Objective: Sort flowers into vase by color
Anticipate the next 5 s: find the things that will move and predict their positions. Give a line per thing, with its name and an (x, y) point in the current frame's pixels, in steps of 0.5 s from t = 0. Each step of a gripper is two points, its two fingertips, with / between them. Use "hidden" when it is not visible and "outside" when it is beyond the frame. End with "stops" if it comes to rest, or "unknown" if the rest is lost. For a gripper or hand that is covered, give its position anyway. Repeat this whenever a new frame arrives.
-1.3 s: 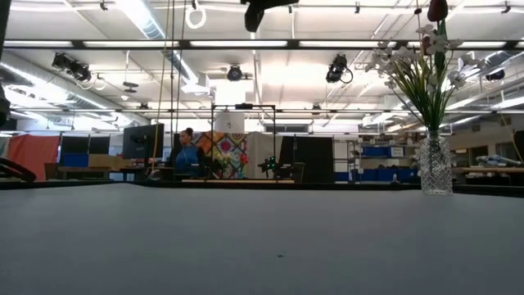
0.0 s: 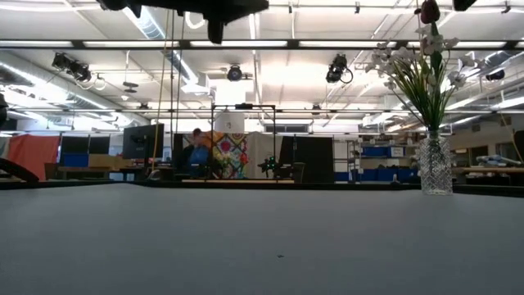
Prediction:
robot's left gripper: (270, 9)/(270, 9) (260, 23)/(260, 23) (242, 51)/(242, 51) (234, 63)/(234, 63) (216, 78)/(215, 78) (173, 72)/(173, 72) (134, 86)/(134, 86) (121, 78)/(121, 78) stops
robot's right gripper: outside outside (439, 3)/(439, 3) (418, 34)/(418, 34) (415, 54)/(415, 54) (414, 50)/(414, 50) (416, 57)/(416, 57) (417, 61)/(417, 61) stops

